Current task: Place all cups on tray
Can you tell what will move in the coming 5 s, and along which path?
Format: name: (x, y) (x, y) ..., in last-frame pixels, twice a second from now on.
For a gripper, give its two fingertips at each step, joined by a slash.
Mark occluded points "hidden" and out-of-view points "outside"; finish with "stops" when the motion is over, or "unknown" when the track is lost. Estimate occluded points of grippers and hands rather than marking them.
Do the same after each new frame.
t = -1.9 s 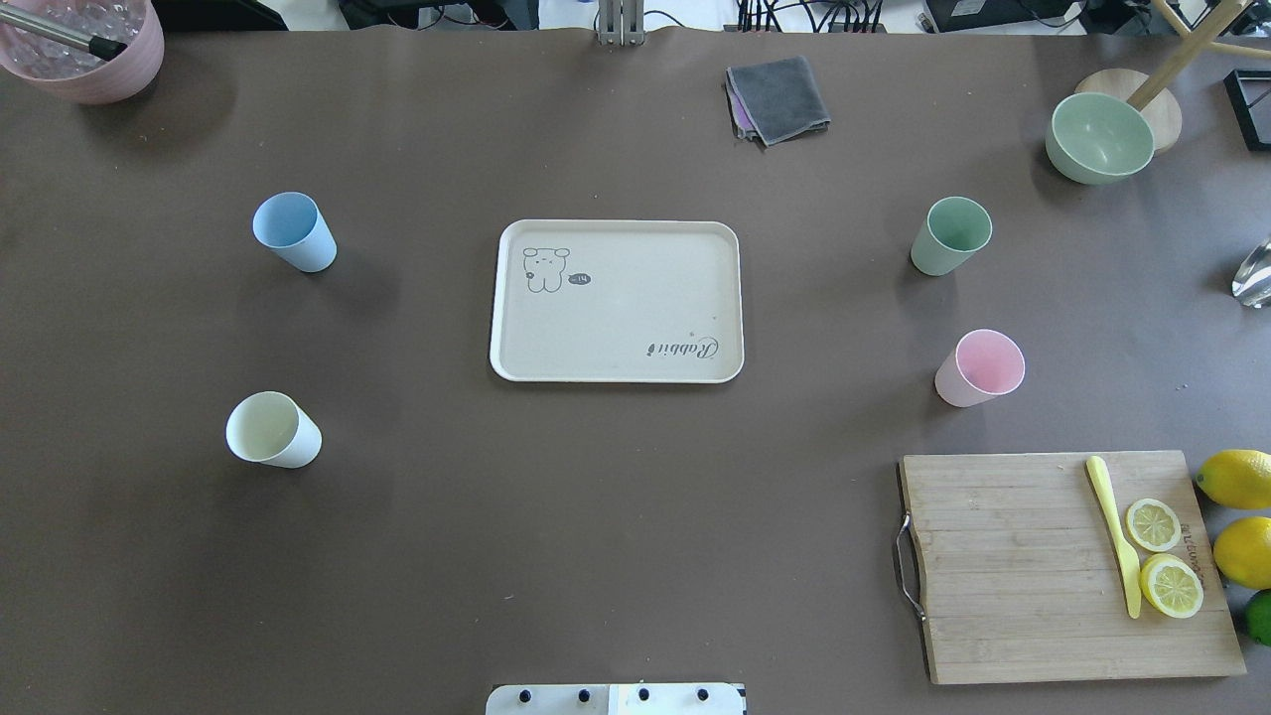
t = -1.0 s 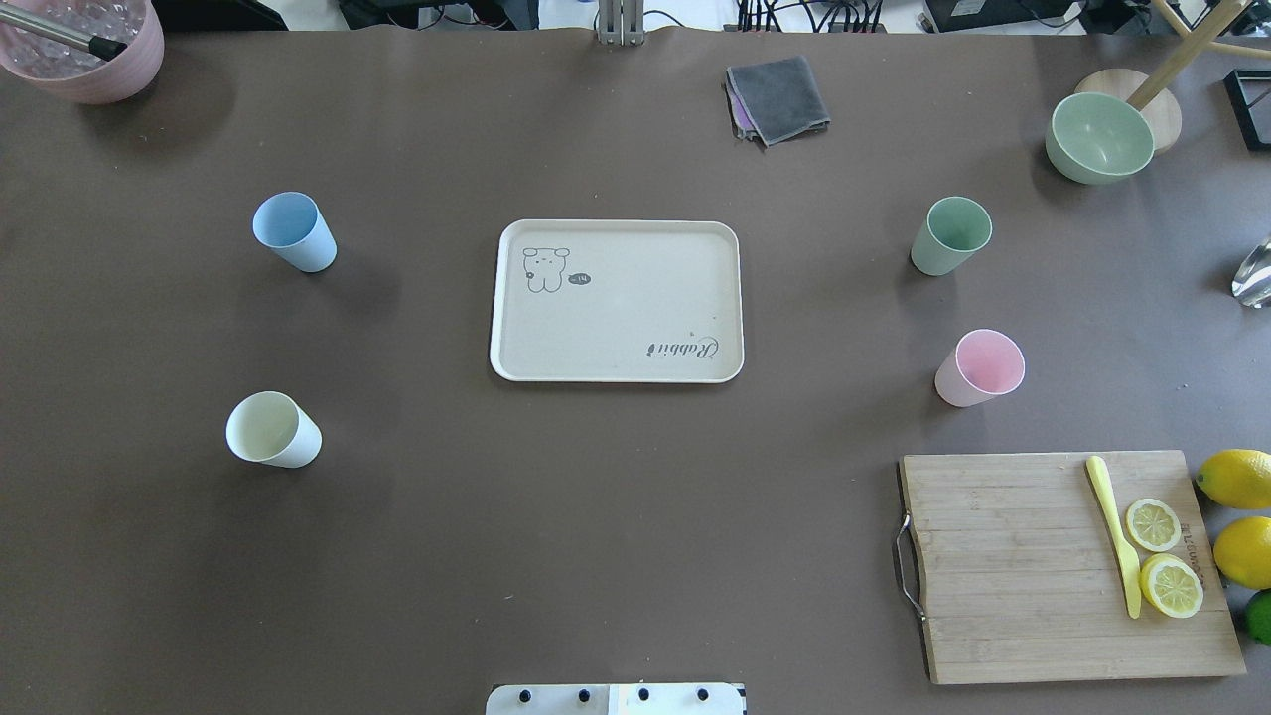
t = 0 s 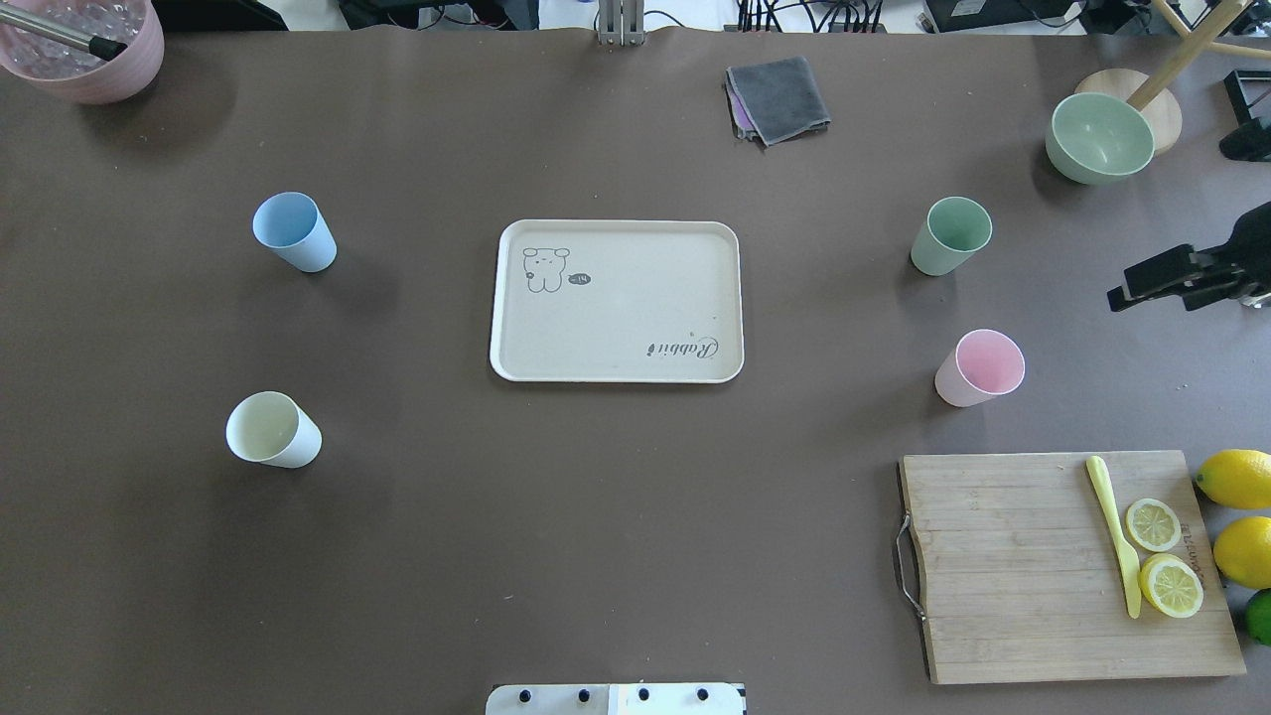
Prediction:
pink cup: (979, 369) (979, 369) (979, 369) (979, 369) (979, 369) (847, 307) (757, 289) (722, 291) (711, 296) stops
cream cup: (272, 429) (272, 429) (272, 429) (272, 429) (272, 429) (272, 429) (272, 429) (272, 429) (272, 429) (295, 419) (385, 351)
robot's left gripper: outside outside outside outside outside (44, 313)/(118, 314) (154, 367)/(225, 373) (210, 396)/(272, 405) (237, 415)/(285, 423) (290, 413)/(292, 413) (378, 333)/(380, 333)
robot's right gripper: (1117, 302)/(1191, 300) (1029, 342)/(1098, 338) (993, 344)/(1059, 339) (986, 364)/(1043, 359) (997, 366)/(1002, 365) (874, 312)/(877, 312) (775, 293)/(777, 293) (745, 294)/(748, 294) (720, 260)/(774, 270) (830, 210)/(899, 225) (955, 183)/(1024, 194)

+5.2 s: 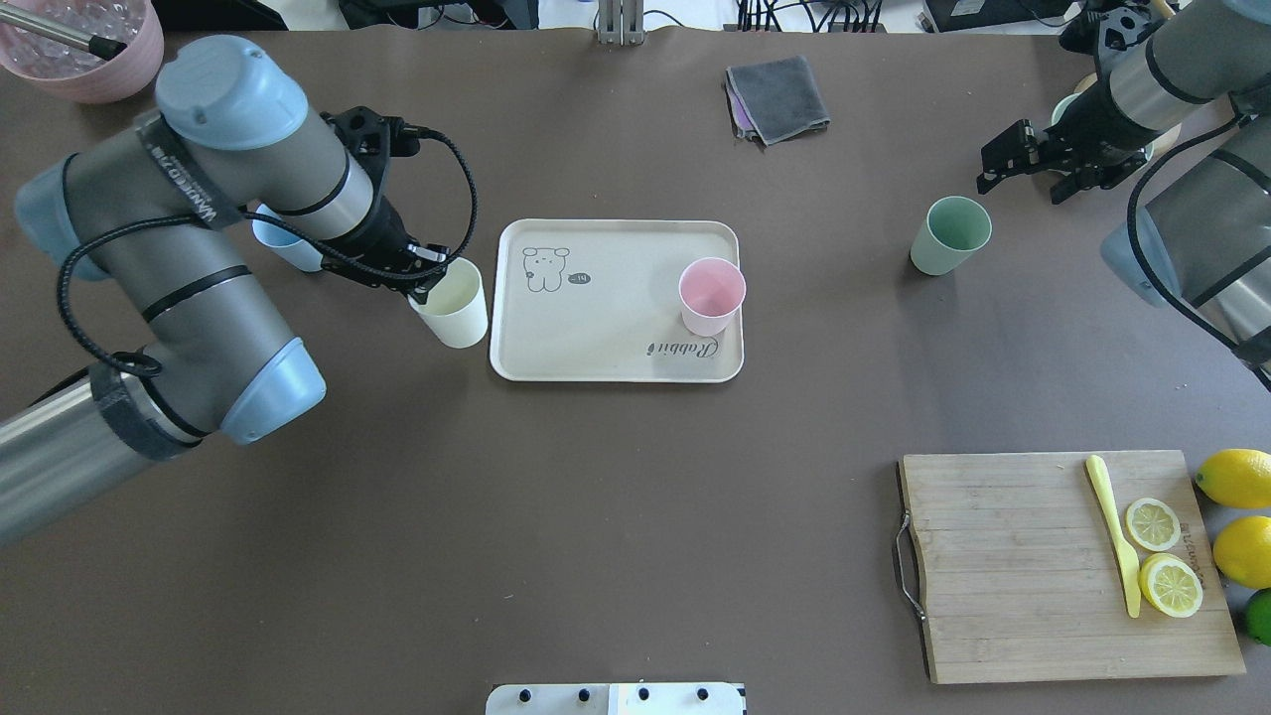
cream cup: (449, 302) (524, 280) (532, 296) stops
green cup: (951, 234) (951, 234) (951, 234) (934, 229) (864, 206) (804, 211) (734, 231) (722, 233) stops
blue cup: (294, 230) hidden hidden hidden (294, 230) (294, 230) (294, 230) (315, 218) (357, 210) (449, 214) (535, 220)
robot's left gripper: (433, 301)/(435, 301) (502, 280)/(504, 280) (497, 282)/(539, 283) (427, 232)/(497, 233) (259, 191)/(325, 203) (227, 205)/(292, 214) (241, 222)/(301, 230) (275, 232)/(297, 235) (345, 198)/(347, 199) (469, 213)/(471, 212) (519, 229)/(522, 228)
robot's right gripper: (984, 191)/(1054, 198) (976, 223)/(1045, 227) (963, 233)/(1029, 236) (970, 240)/(978, 241) (896, 209)/(898, 210) (796, 219)/(798, 219) (756, 231)/(762, 231) (740, 203)/(804, 208) (802, 178)/(872, 187) (895, 172)/(965, 177) (956, 184)/(1025, 187)

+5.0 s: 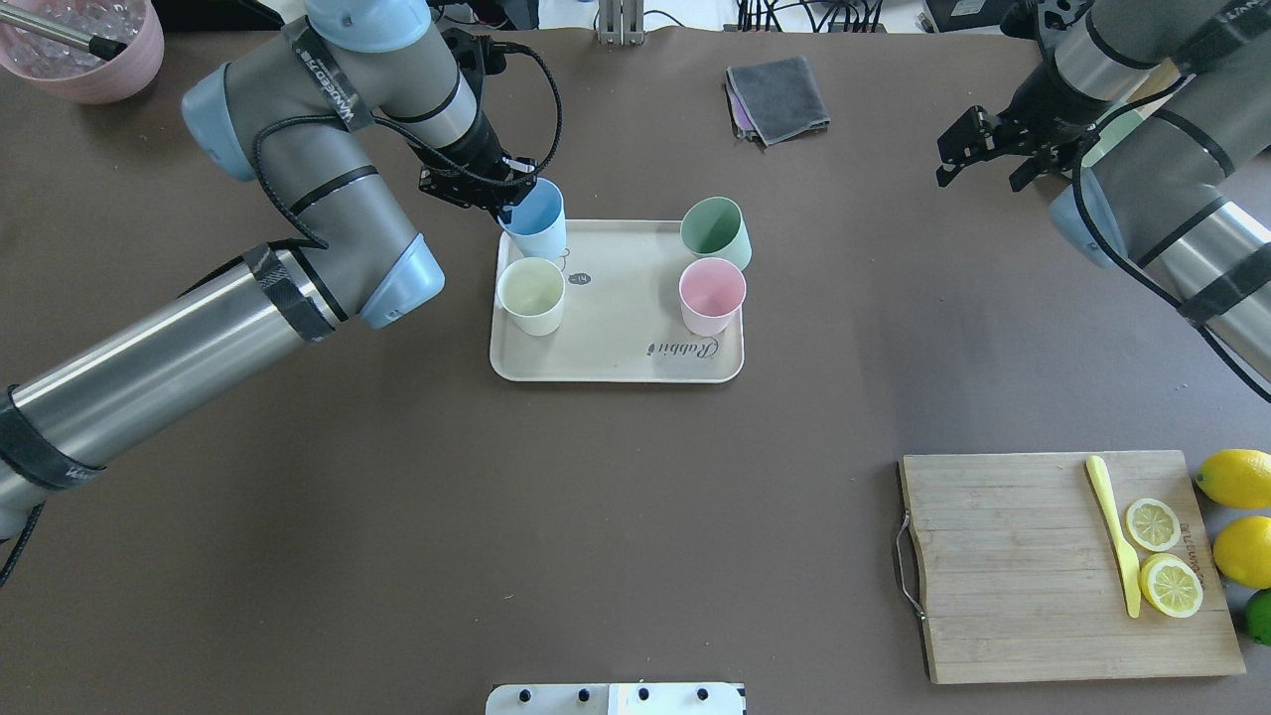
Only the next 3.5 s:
robot's left gripper: (519, 228)/(521, 228) (443, 203)/(500, 202) (235, 181)/(299, 189) (13, 177)/(76, 199) outside outside outside outside
robot's right gripper: (955, 184)/(1024, 187) (981, 194)/(1051, 197) (1107, 210)/(1179, 209) (1247, 220)/outside outside outside outside outside

